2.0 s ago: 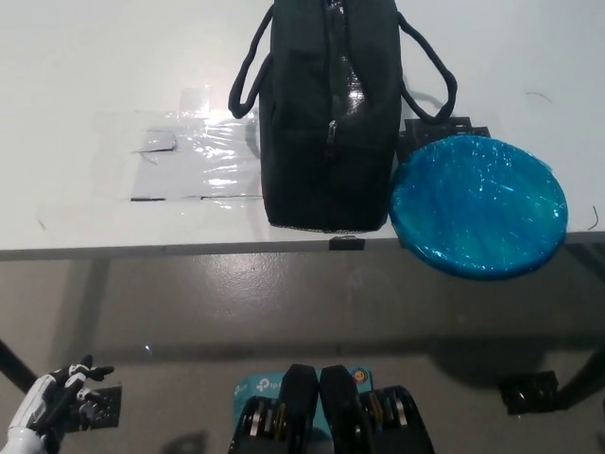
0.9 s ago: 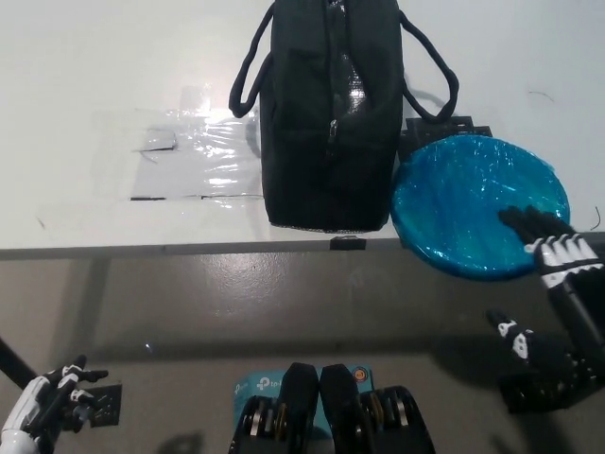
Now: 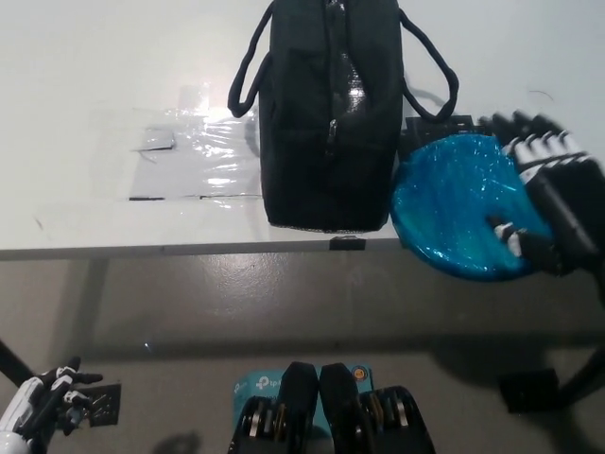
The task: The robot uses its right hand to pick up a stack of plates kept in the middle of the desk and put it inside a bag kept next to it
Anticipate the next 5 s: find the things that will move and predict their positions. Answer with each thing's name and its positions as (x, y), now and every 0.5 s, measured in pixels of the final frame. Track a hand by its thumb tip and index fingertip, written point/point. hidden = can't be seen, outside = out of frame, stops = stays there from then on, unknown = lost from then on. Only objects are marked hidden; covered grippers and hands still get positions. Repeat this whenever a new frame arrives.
blue wrapped stack of plates: (478, 206) (478, 206) (478, 206) (478, 207) (484, 206) (498, 199) (536, 169) (582, 143) (582, 134) (545, 54) (506, 10)
right robot hand: (489, 219)/(480, 120) (463, 268)/(444, 177) (478, 289)/(459, 202) (470, 292)/(453, 218) (471, 275)/(457, 223) (487, 258)/(474, 217) (529, 205)/(537, 171) (598, 169)/(603, 146) (603, 149)/(603, 126) (602, 48)/(603, 33) (570, 0)/(581, 0)

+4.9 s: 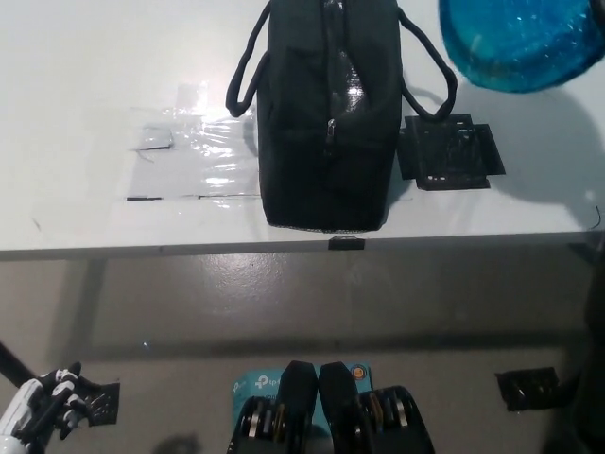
blue wrapped stack of plates: (524, 13) (456, 2) (420, 11) (392, 30) (342, 35) (337, 48) (342, 63) (345, 69) (350, 70) stops
left robot hand: (78, 364)/(100, 388) (81, 367)/(103, 392) (84, 369)/(102, 396) (87, 370)/(103, 399) (89, 372)/(104, 401) (91, 372)/(105, 403) (94, 372)/(107, 404) (107, 379)/(117, 403) (116, 383)/(127, 401) (117, 384)/(130, 403) (114, 388)/(129, 410)
right robot hand: (591, 0)/(601, 0) (511, 0)/(526, 0) (464, 0)/(483, 0) (408, 0)/(436, 0) (338, 0)/(367, 0) (323, 3)/(350, 0) (326, 27)/(352, 14) (330, 42)/(356, 23) (334, 44)/(362, 21) (332, 40)/(368, 9) (325, 18)/(369, 0)

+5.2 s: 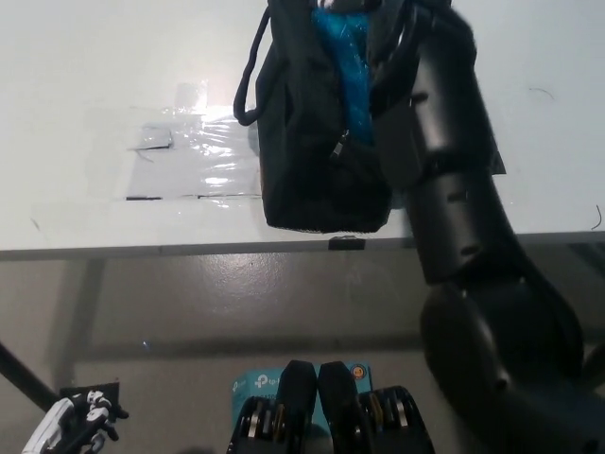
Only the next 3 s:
right robot hand: (320, 0)/(366, 0) outside (446, 0)/(492, 0) (507, 256)/(579, 167) (488, 381)/(538, 296) (509, 430)/(527, 394) (533, 441)/(541, 417)

